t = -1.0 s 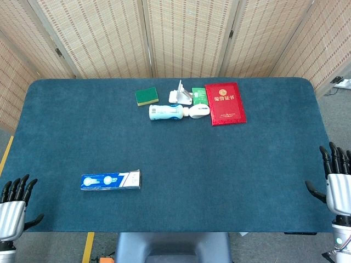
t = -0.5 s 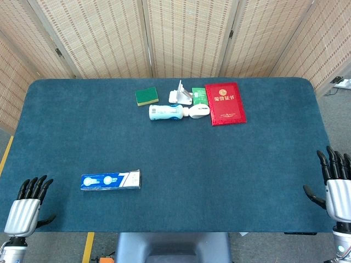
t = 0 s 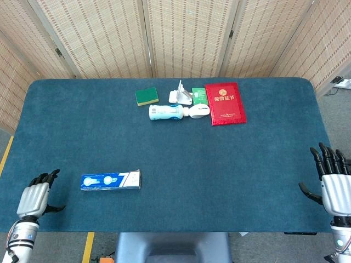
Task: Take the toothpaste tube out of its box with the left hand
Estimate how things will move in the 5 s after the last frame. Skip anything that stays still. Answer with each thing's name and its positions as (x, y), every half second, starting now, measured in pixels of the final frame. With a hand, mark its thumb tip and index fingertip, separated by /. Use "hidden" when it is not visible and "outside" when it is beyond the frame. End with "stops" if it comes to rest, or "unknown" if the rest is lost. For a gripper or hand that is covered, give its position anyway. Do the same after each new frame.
blue and white toothpaste box: (111, 180) (111, 180) (111, 180) (111, 180) (110, 180) (110, 180) (124, 176) (132, 170) (122, 158) (114, 145) (101, 130)
left robot hand: (65, 207)/(59, 170) (87, 198)/(82, 165) (92, 195)/(89, 165) (92, 192)/(90, 167) (92, 191)/(89, 171) (92, 190)/(89, 173) (103, 182)/(101, 164) (111, 174)/(111, 156) (104, 159)/(105, 137) (98, 146)/(104, 123) (90, 131)/(103, 112)
right robot hand: (300, 184)/(312, 148) (301, 185)/(314, 148) (302, 186)/(315, 150) (301, 187)/(314, 151) (302, 186)/(314, 150) (302, 187)/(314, 151) (302, 188)/(314, 152) (302, 189)/(314, 153) (301, 189)/(312, 154) (300, 191)/(310, 155) (298, 191)/(307, 156)

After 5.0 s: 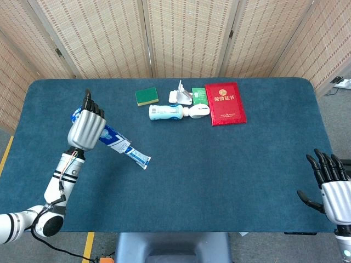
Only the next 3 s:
blue and white toothpaste box: (101, 130) (95, 117) (106, 119) (122, 135) (121, 137) (122, 134) (122, 134)
left robot hand: (90, 131)/(103, 112) (83, 120)/(99, 102) (82, 121)/(88, 99) (99, 144)/(96, 122) (95, 158)/(89, 122) (88, 171)/(88, 134) (52, 193)/(44, 157)

